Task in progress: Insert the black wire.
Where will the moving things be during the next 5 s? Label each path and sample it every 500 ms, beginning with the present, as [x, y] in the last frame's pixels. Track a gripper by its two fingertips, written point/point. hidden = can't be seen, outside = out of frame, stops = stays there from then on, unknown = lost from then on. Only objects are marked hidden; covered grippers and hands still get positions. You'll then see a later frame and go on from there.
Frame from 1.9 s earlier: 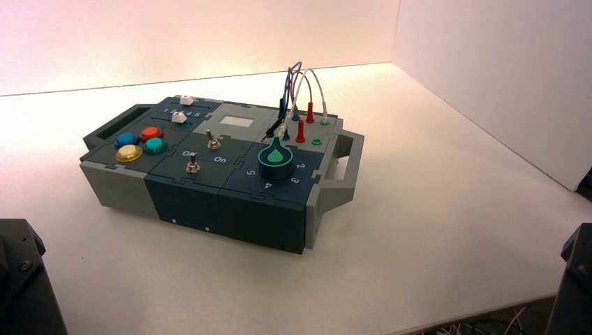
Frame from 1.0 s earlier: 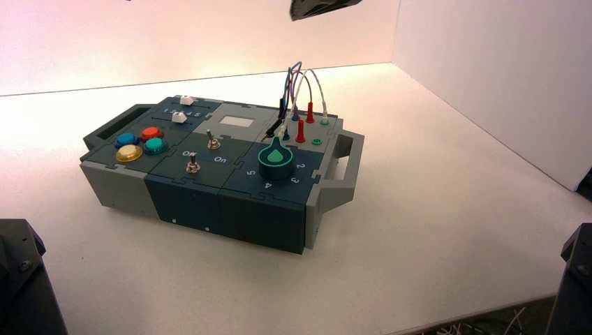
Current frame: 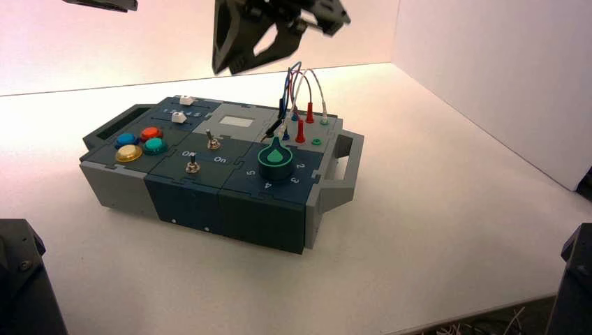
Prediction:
black wire: [280, 107] [280, 107] [280, 107] [280, 107] [280, 107] [272, 103] [268, 102] stops
robot's left gripper: outside [110, 2]/[130, 2] [127, 44]/[145, 44] [134, 57]/[152, 58] [134, 58]/[152, 58] [143, 58]/[161, 59] stops
robot's right gripper: [198, 60]/[244, 67] [210, 91]/[257, 98] [212, 107]/[256, 112] [222, 125]/[268, 129] [239, 123]/[292, 129] [231, 114]/[281, 120] [227, 112]/[277, 118] [221, 97]/[271, 103] [227, 106]/[272, 111] [237, 113]/[271, 116] [255, 118]/[256, 118]

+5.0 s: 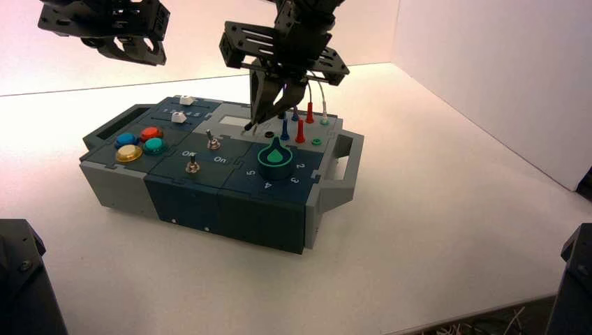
black wire: [266, 103] [267, 100] [275, 88] [281, 84] [278, 87] [278, 92] [276, 93] stops
robot's right gripper: [255, 118]/[256, 118] [255, 119]/[255, 119] [276, 84]/[277, 84] [280, 77]/[281, 77] [274, 90]/[275, 90] [277, 96]/[277, 96] [273, 96]/[274, 96] [271, 96]/[272, 96] [275, 99]/[276, 99] stops

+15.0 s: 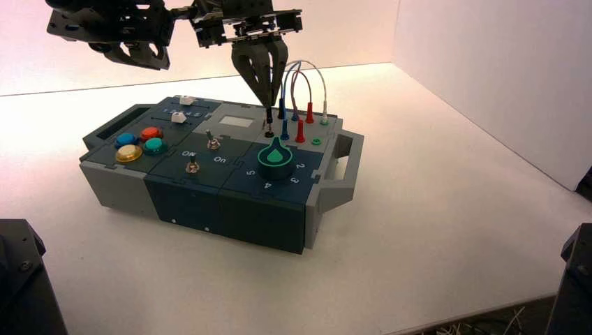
robot's right gripper: [266, 99]/[267, 99] [267, 99]/[267, 99] [267, 99]/[268, 98] [267, 98]/[267, 98] [265, 100]/[265, 100] [264, 103]/[264, 103] [262, 120]/[262, 120] [259, 125]/[260, 125] [250, 142]/[278, 131] [246, 137]/[275, 127] [235, 122]/[266, 113]

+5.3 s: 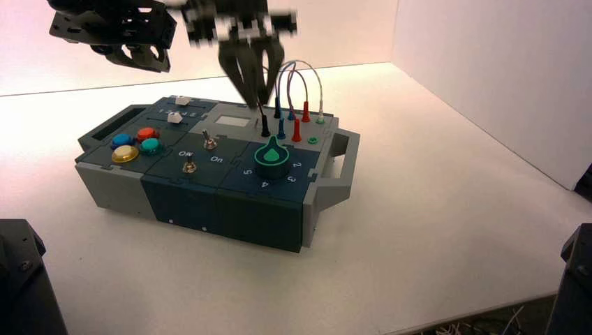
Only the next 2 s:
robot's left gripper: [150, 64]/[167, 65] [149, 60]/[166, 61] [148, 56]/[165, 57] [144, 25]/[161, 26] [146, 34]/[163, 34]
robot's right gripper: [239, 103]/[269, 93] [239, 84]/[269, 74] [239, 62]/[267, 53] [254, 45]/[283, 38] [249, 34]/[280, 30]

